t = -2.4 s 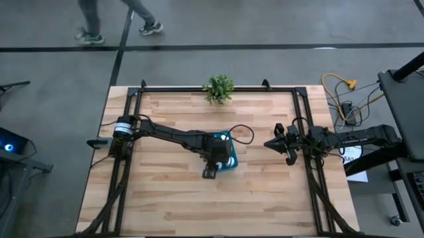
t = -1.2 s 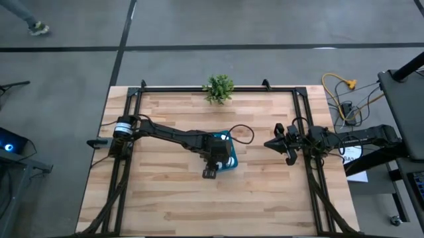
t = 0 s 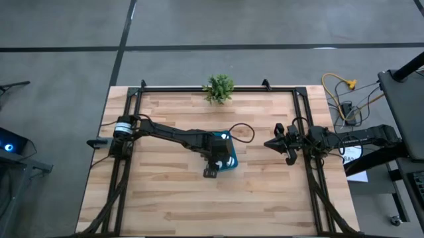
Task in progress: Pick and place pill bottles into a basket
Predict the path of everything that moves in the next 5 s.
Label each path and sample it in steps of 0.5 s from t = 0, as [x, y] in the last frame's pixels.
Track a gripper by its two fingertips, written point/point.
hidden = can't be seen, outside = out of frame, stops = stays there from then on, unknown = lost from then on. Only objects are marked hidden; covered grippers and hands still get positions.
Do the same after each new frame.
robot's left gripper: [223, 159]/[221, 168] [223, 157]/[221, 166] [228, 149]/[227, 158] [221, 139]/[220, 140] [213, 130]/[213, 130] [189, 126]/[189, 126] [174, 130]/[174, 130] [173, 135]/[173, 135] [172, 144]/[172, 144] [166, 140]/[166, 140] [162, 139]/[162, 139]

